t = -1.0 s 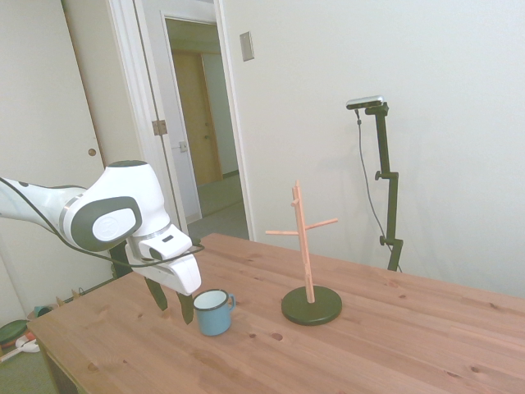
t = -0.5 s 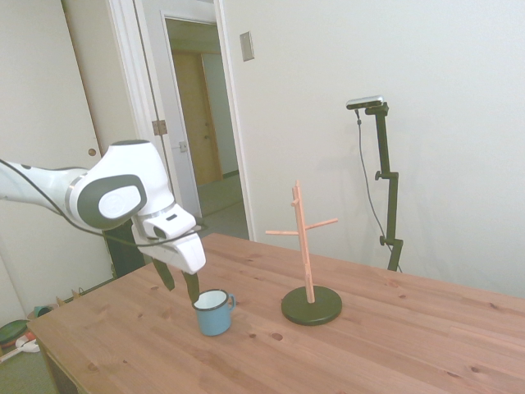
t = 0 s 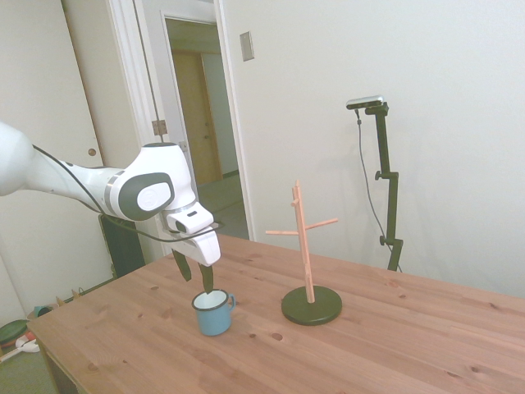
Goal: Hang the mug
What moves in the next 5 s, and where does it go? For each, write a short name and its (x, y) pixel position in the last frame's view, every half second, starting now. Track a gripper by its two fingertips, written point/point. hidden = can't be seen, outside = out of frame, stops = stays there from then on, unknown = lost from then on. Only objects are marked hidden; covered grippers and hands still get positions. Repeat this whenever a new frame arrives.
blue enamel mug: (213, 312) (213, 312) (213, 312) (213, 312) (215, 310) (217, 307) (222, 299) (239, 274) (249, 254) (258, 242) (252, 238)
gripper: (208, 289)/(189, 277) (211, 292)/(193, 282) (207, 301)/(189, 291) (210, 306)/(193, 295) (212, 306)/(197, 297) (208, 302)/(204, 299) (212, 292)/(212, 292) (228, 271)/(228, 271) (238, 250)/(238, 250) (246, 238)/(246, 238) (237, 235)/(237, 235)

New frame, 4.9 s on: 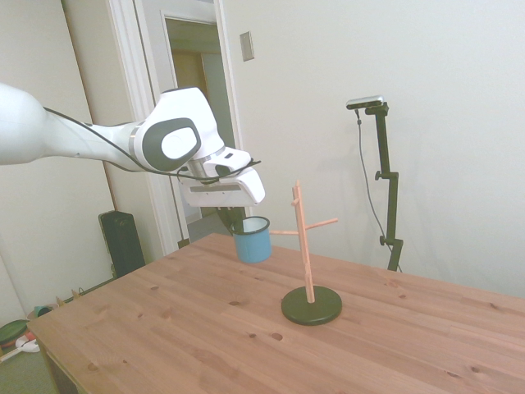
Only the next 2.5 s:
blue enamel mug: (252, 239) (250, 236) (258, 241) (265, 246) (273, 250) (281, 253)
gripper: (240, 236)/(240, 236) (238, 232)/(238, 232) (243, 238)/(243, 238) (250, 241)/(250, 241) (257, 246)/(257, 246) (260, 247)/(260, 247)

